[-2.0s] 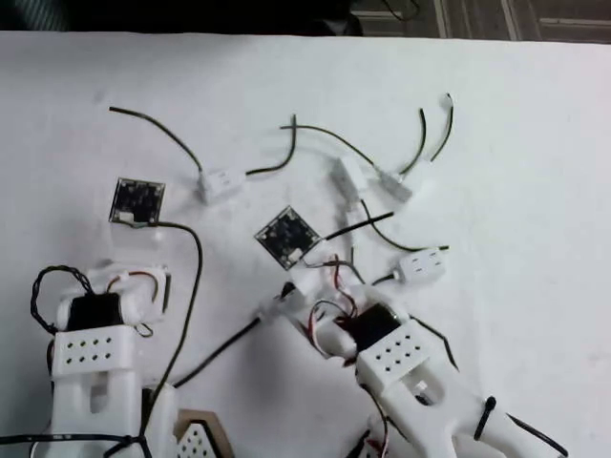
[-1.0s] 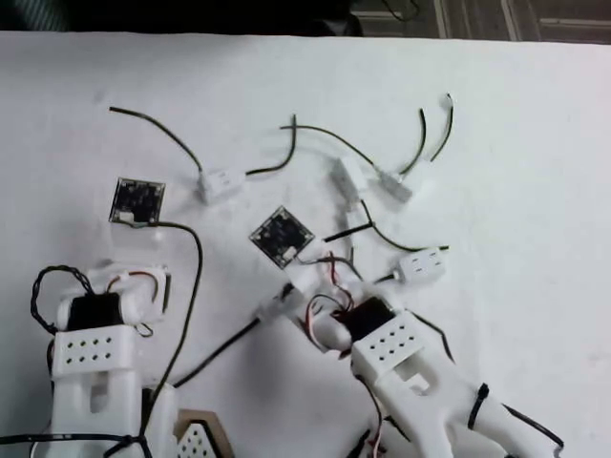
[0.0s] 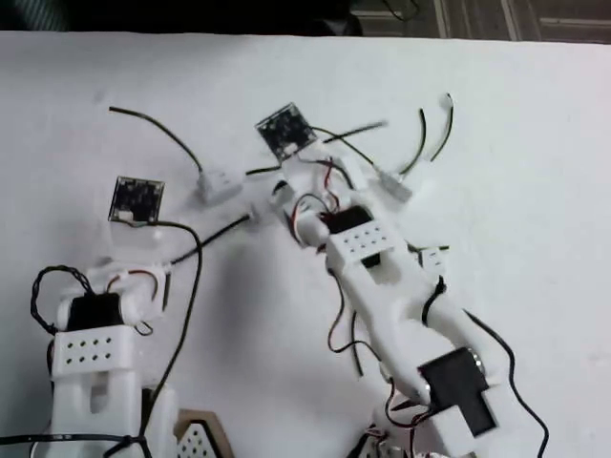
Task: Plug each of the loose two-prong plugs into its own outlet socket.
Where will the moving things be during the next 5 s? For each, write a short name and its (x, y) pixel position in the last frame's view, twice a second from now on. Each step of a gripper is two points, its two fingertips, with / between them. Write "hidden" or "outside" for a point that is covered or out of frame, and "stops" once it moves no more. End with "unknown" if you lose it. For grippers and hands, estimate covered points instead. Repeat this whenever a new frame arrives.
white two-prong plug with black cord: hidden hidden (353, 226) (353, 226) (353, 226) (356, 221) (357, 235) (358, 244) (400, 250) (464, 289) (470, 295)
right gripper: (279, 184)/(312, 177) (323, 218)/(359, 209) (368, 251)/(406, 242) (362, 238)/(398, 229) (350, 224)/(384, 218) (349, 226)/(370, 221) (350, 238)/(367, 233) (350, 247)/(367, 241) (394, 250)/(411, 250) (457, 285)/(472, 293) (463, 299)/(480, 286)

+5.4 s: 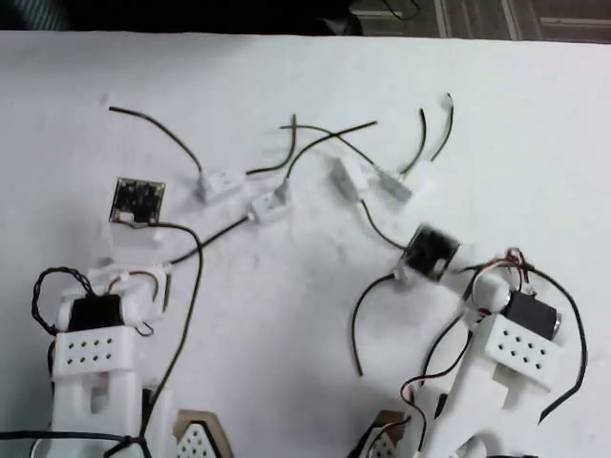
white two-prong plug with black cord: (475, 300) (472, 307) (472, 305) hidden hidden hidden (458, 295) (474, 256) (466, 258) (476, 275) (480, 283)
right gripper: (468, 309)/(487, 281) (471, 317)/(476, 283) (470, 317)/(474, 285) (469, 311)/(470, 294) (464, 310)/(468, 295) (459, 310)/(466, 296) (456, 301)/(468, 289) (467, 260)/(482, 258) (459, 261)/(475, 257) (470, 279)/(484, 272) (474, 287)/(488, 281)

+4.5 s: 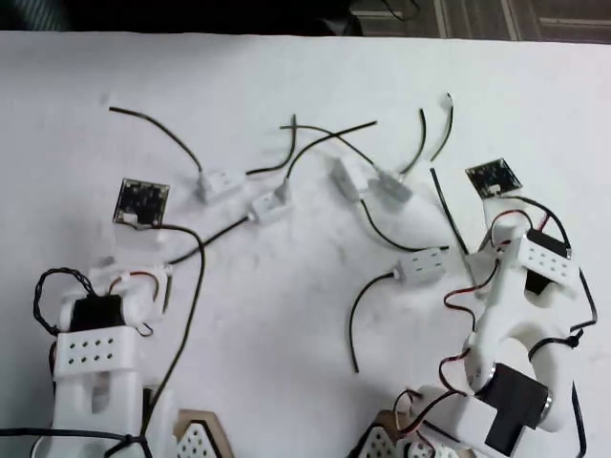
white outlet socket with black cord: (421, 266) (421, 266) (421, 266) (421, 266) (421, 266) (421, 266) (416, 272) (386, 295) (316, 312) (277, 312) (272, 312)
white two-prong plug with black cord: (476, 275) (480, 283) (482, 287) (503, 307) (505, 314) (504, 315) (504, 315) (507, 318) (511, 322) (504, 325) (498, 322)
left gripper: (156, 302)/(147, 302) (157, 303)/(148, 303) (157, 303)/(148, 303) (196, 299)/(185, 295) (298, 309)/(275, 285) (349, 303)/(332, 278) (357, 295)/(349, 281) (330, 302)/(325, 294) (252, 305)/(246, 298) (226, 318)/(202, 290) (244, 335)/(226, 288)
right gripper: (470, 279)/(484, 272) (474, 287)/(488, 281) (475, 290)/(490, 283) (495, 309)/(510, 305) (497, 316)/(512, 312) (496, 317)/(512, 313) (496, 317)/(512, 313) (500, 320)/(515, 316) (503, 323)/(518, 320) (497, 327)/(512, 323) (491, 324)/(506, 320)

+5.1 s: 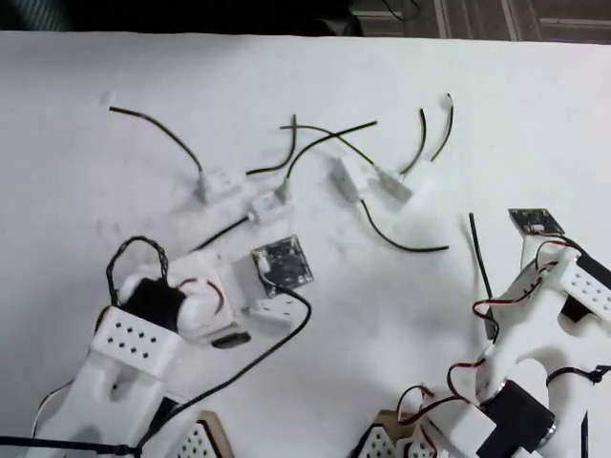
white outlet socket with black cord: (272, 312) (272, 312) (272, 312) hidden (274, 274) stops
white two-prong plug with black cord: (496, 321) (494, 319) (494, 319) (493, 319) (486, 317) (446, 283) (386, 266) (354, 264) (348, 262) stops
left gripper: (248, 338)/(233, 288) (259, 332)/(253, 286) (274, 322)/(264, 278) (292, 292)/(261, 257) (289, 298)/(253, 267) (229, 292)/(185, 271) (206, 302)/(163, 285) stops
right gripper: (490, 323)/(505, 319) (487, 322)/(502, 317) (487, 322)/(502, 317) (486, 322)/(502, 318) (479, 320)/(495, 315) (439, 285)/(454, 280) (378, 268)/(394, 262) (348, 266)/(363, 260) (343, 264)/(357, 258) stops

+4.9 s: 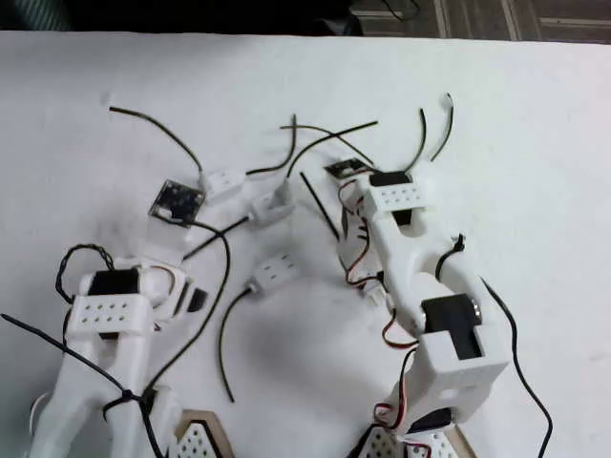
white two-prong plug with black cord: (348, 261) (345, 248) (344, 243) hidden (280, 264) (299, 259) (289, 291) (270, 314) (271, 316) stops
left gripper: (206, 302)/(163, 285) (206, 302)/(163, 285) (206, 302)/(163, 285) (206, 302)/(163, 285) (206, 302)/(163, 285) (209, 300)/(166, 282) (224, 292)/(182, 266) (250, 299)/(212, 264) (254, 305)/(219, 267) (257, 309)/(224, 268) (257, 310)/(227, 269)
right gripper: (343, 263)/(357, 258) (339, 250)/(353, 243) (337, 245)/(351, 239) (305, 251)/(320, 243) (262, 256)/(281, 247) (279, 252)/(296, 242) (269, 286)/(285, 274) (251, 310)/(267, 296) stops

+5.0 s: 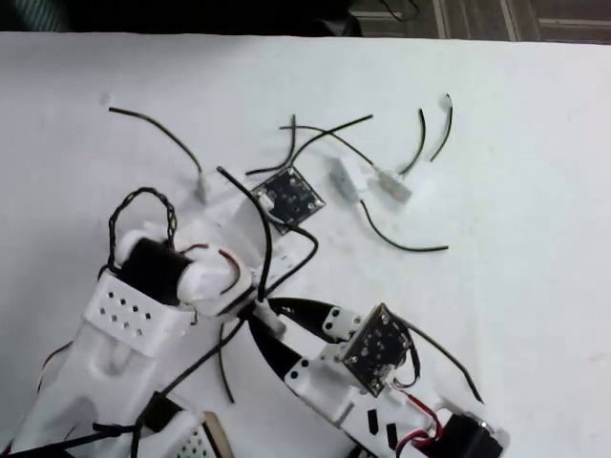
white two-prong plug with black cord: (272, 320) (270, 312) (270, 303) (271, 293) (272, 283) (264, 291) (279, 288) (291, 281) (293, 269) (290, 258) (291, 260)
left gripper: (257, 310)/(227, 269) (238, 292)/(203, 255) (222, 282)/(182, 249) (206, 279)/(164, 248) (190, 275)/(147, 247) (250, 279)/(202, 256) (244, 269)/(194, 250) (190, 285)/(142, 275) (166, 297)/(119, 294) stops
right gripper: (250, 314)/(268, 299) (250, 308)/(266, 293) (251, 299)/(267, 285) (252, 288)/(270, 275) (254, 277)/(273, 265) (246, 290)/(265, 274) (255, 279)/(269, 267) (267, 271)/(280, 260) (274, 260)/(288, 250) (274, 249)/(290, 241) (276, 251)/(292, 244)

